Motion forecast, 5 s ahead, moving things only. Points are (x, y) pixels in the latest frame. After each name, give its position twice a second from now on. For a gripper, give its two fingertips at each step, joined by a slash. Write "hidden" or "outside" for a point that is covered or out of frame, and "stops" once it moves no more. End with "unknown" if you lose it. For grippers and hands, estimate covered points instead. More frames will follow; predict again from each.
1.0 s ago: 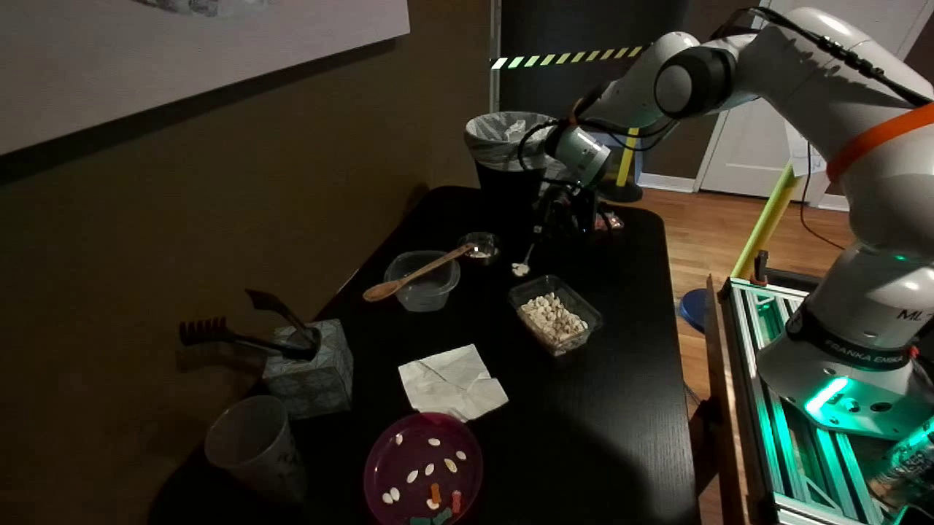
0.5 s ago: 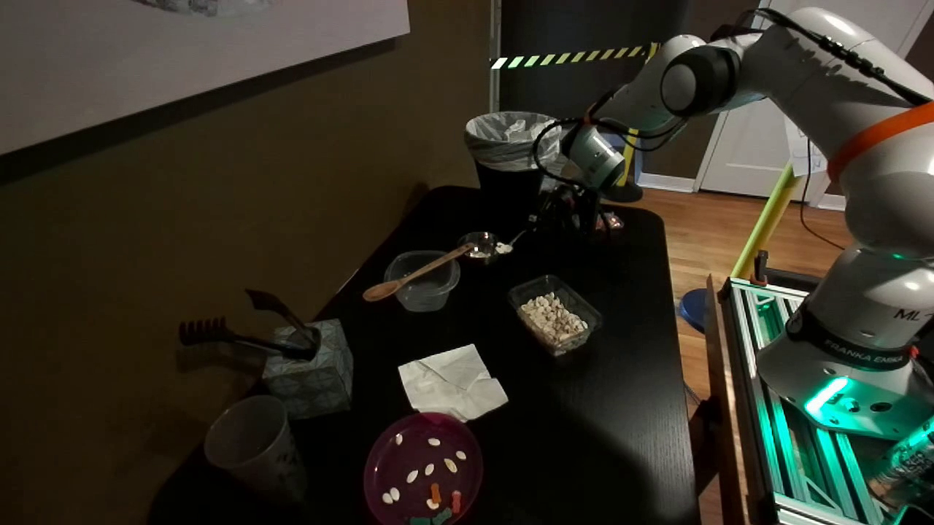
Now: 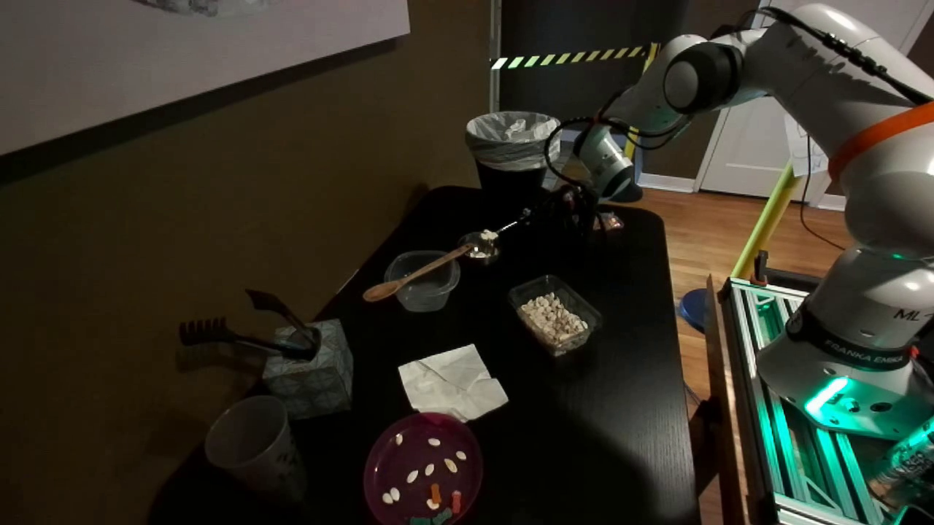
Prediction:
metal spoon: (508, 225) (505, 216) (504, 216) (504, 225) (504, 224) (507, 220) (509, 218) (513, 218) (526, 231) (545, 251) (555, 261)
gripper: (518, 223)/(518, 222) (518, 215)/(518, 214) (518, 213)/(518, 212) (518, 221)/(518, 220) (518, 218)/(518, 217) (522, 212)/(521, 212) (523, 216)/(522, 216) (527, 208)/(527, 208) (537, 214)/(537, 213) (553, 239)/(553, 239) (575, 259)/(575, 258)

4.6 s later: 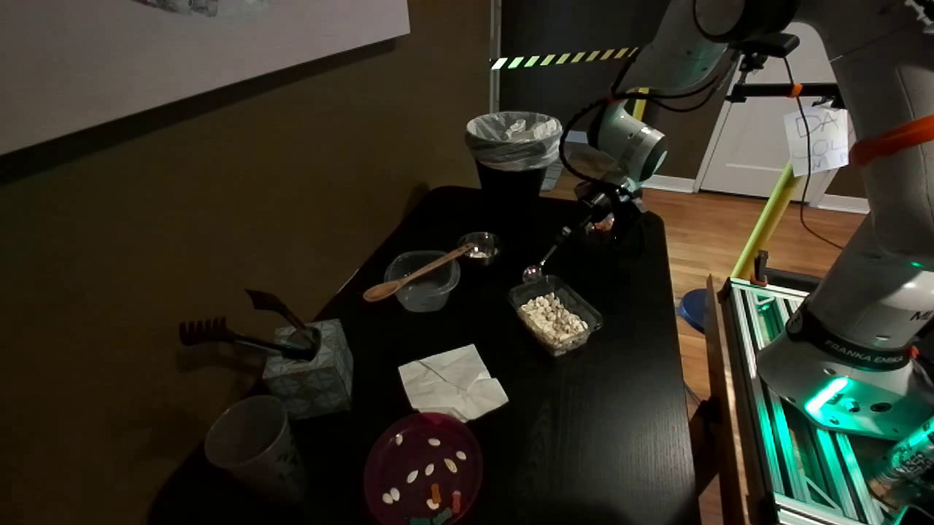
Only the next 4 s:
metal spoon: (549, 255) (557, 263) (565, 271) (569, 272) (565, 262) (579, 271) (593, 280) (597, 284) (591, 277)
clear rectangular container of seeds: (555, 315) (560, 311) (566, 307) (566, 299) (559, 285) (571, 292) (582, 299) (592, 302) (592, 304)
gripper: (557, 245)/(558, 244) (580, 262)/(580, 261) (581, 268)/(580, 267) (572, 259)/(571, 259) (571, 247)/(570, 246) (579, 251)/(578, 250) (601, 268)/(599, 267) (617, 284)/(601, 276) (607, 266)/(580, 250)

